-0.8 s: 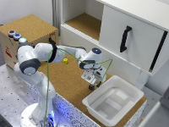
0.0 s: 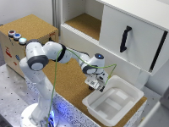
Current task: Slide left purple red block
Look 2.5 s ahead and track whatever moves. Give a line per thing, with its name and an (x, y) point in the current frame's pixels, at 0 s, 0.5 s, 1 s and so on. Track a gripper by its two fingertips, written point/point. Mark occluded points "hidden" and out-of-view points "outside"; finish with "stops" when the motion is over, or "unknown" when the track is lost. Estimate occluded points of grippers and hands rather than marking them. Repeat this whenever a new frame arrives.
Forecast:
purple red block: (91, 87) (91, 87) (89, 86) (86, 84) (83, 82) (81, 81)
robot gripper: (95, 89)/(96, 89) (94, 89)/(96, 90) (92, 88)/(93, 88) (89, 86)/(91, 86) (87, 84)/(88, 84) (84, 82)/(86, 83)

